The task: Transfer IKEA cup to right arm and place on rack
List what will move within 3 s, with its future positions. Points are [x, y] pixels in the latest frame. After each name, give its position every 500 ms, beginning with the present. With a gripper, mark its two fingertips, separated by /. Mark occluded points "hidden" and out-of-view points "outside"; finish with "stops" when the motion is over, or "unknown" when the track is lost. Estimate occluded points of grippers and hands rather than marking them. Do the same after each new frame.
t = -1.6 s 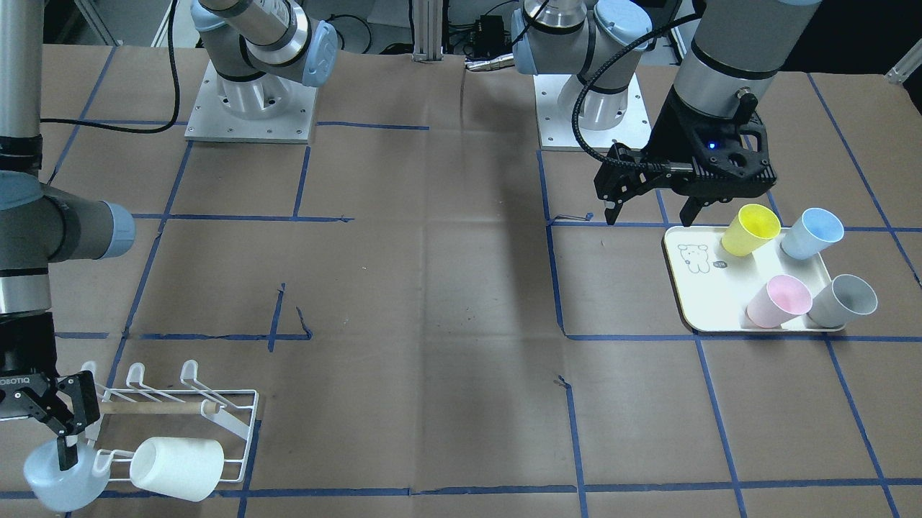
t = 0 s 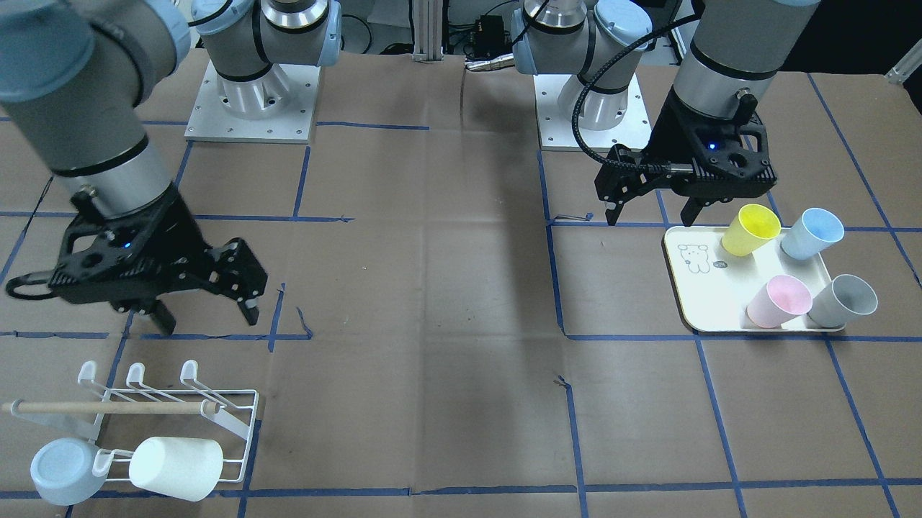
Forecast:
robot's right gripper: [247, 324]/[170, 334] [303, 228]/[228, 235] [289, 176]/[214, 181] stops

